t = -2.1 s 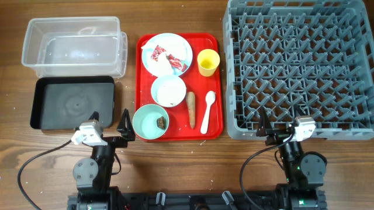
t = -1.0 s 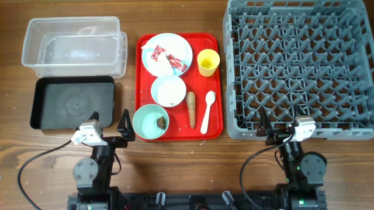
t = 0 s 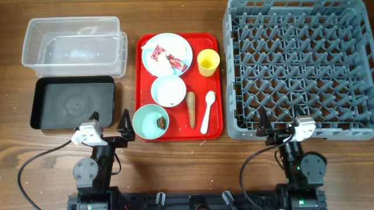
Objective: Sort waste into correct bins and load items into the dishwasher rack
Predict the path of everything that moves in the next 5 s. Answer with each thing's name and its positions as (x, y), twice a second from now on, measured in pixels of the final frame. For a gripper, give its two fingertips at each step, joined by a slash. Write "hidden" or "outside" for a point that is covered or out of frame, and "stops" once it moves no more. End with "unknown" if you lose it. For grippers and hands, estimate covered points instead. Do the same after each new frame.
robot's left gripper: (97, 112)/(125, 110) (97, 112)/(125, 110) (97, 112)/(125, 110) (97, 112)/(125, 110) (97, 112)/(125, 110) (97, 112)/(125, 110) (97, 112)/(125, 110) (97, 112)/(125, 110) (100, 104)/(130, 108) (93, 36)/(124, 33) (141, 35)/(167, 31)
robot's right gripper: (263, 108)/(293, 105) (263, 108)/(293, 105) (263, 108)/(293, 105) (263, 108)/(293, 105) (263, 108)/(293, 105) (263, 108)/(293, 105) (263, 108)/(293, 105) (263, 108)/(293, 105) (262, 107)/(294, 99) (269, 58)/(306, 47) (256, 50)/(285, 47)

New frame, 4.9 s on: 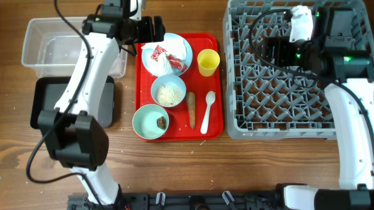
red patterned wrapper: (168, 58) (168, 58) (168, 58) (131, 29) (85, 56) stops
crumpled white tissue: (161, 64) (161, 64) (161, 64) (121, 32) (77, 63) stops
white paper napkin: (169, 47) (169, 47) (169, 47) (169, 47) (169, 47) (169, 47) (171, 52) (130, 44) (104, 45) (102, 54) (100, 57)
robot's left gripper: (136, 32)/(163, 30) (158, 55)/(181, 43) (164, 57)/(169, 55) (120, 13)/(120, 13) (70, 39)/(89, 19) (149, 34)/(176, 30) (171, 52)/(171, 52) (115, 12)/(115, 11) (94, 42)/(120, 34) (188, 51)/(208, 53) (199, 59)/(200, 59)
robot's right gripper: (257, 47)/(287, 44) (255, 55)/(285, 52) (255, 60)/(284, 58) (255, 58)/(284, 56) (255, 58)/(284, 55) stops

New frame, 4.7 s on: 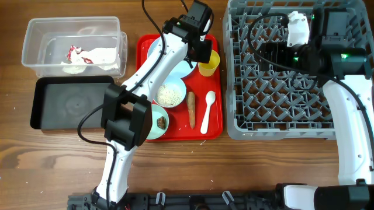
yellow cup: (208, 62) (209, 52) (210, 42) (210, 32) (227, 29) (252, 61) (275, 108) (264, 116) stops
robot's left gripper: (196, 55)/(208, 56) (199, 59)/(199, 59) (194, 36)/(194, 36) (204, 36)/(204, 36) (206, 38)/(206, 36) (186, 46)/(188, 44) (153, 50)/(156, 49) (147, 50)/(160, 49) (163, 64)/(177, 62) (184, 75)/(196, 74) (184, 88)/(185, 88)
robot's right gripper: (255, 55)/(285, 52) (255, 55)/(285, 52) (227, 43)/(239, 36) (214, 44)/(218, 31) (212, 39)/(216, 30) (254, 56)/(269, 60) (268, 108)/(287, 114) (261, 95)/(287, 105) (242, 53)/(267, 56) (249, 53)/(277, 54) (250, 53)/(277, 54)

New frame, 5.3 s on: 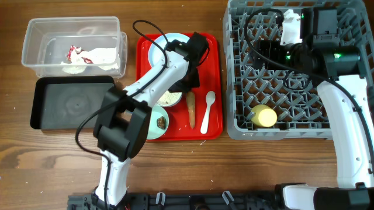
light blue bowl: (166, 90) (122, 80) (95, 94) (80, 95) (84, 88) (106, 83) (135, 87) (158, 90) stops
white rice: (167, 94) (123, 83) (90, 104) (81, 114) stops
mint green bowl: (151, 122) (151, 122) (151, 122) (151, 122) (151, 122) (151, 122) (151, 122) (151, 122) (151, 122) (150, 123) (145, 116)
robot's left gripper: (183, 89)/(183, 89) (139, 70)/(139, 70) (98, 83)/(98, 83) (69, 87)/(69, 87) (67, 86)/(67, 86) (142, 72)/(142, 72) (168, 88)/(169, 88) (167, 93)/(179, 93) (165, 118)/(175, 118) (168, 121)/(168, 121) (167, 112)/(168, 112)

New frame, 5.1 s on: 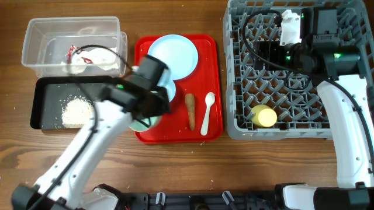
mint green bowl: (143, 114) (85, 97) (85, 85) (104, 84) (141, 110) (150, 124) stops
robot's left gripper: (160, 107)/(160, 107) (87, 87)/(87, 87) (69, 79)/(69, 78) (99, 72)/(99, 72) (150, 106)/(150, 106) (168, 124)/(169, 124) (170, 109)/(182, 109) (132, 88)/(147, 81) (124, 90)/(137, 82) (157, 83)/(172, 79) (116, 83)/(130, 75)
robot's right gripper: (250, 54)/(278, 53) (250, 54)/(278, 53) (250, 54)/(278, 52) (250, 52)/(278, 50) (250, 51)/(278, 49) (250, 48)/(278, 47) (242, 50)/(269, 48) (199, 73)/(222, 73) (189, 76)/(210, 76) (200, 56)/(221, 60) (174, 75)/(192, 76)

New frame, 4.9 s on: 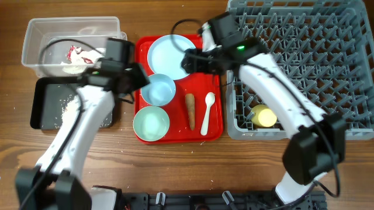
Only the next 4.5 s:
light blue bowl: (158, 90) (158, 90) (160, 87) hidden (271, 8) (265, 11) (257, 15) (246, 28) (244, 30) (244, 29)
robot's left gripper: (132, 84)/(146, 77) (86, 93)/(103, 77) (83, 95)/(106, 74) stops
robot's right gripper: (182, 65)/(202, 66) (166, 87)/(179, 87) (176, 85)/(176, 85) outside (275, 4)/(275, 3) (267, 4)/(267, 3) (264, 12)/(265, 12) (232, 21)/(252, 9) (174, 90)/(193, 72) (168, 113)/(177, 111)

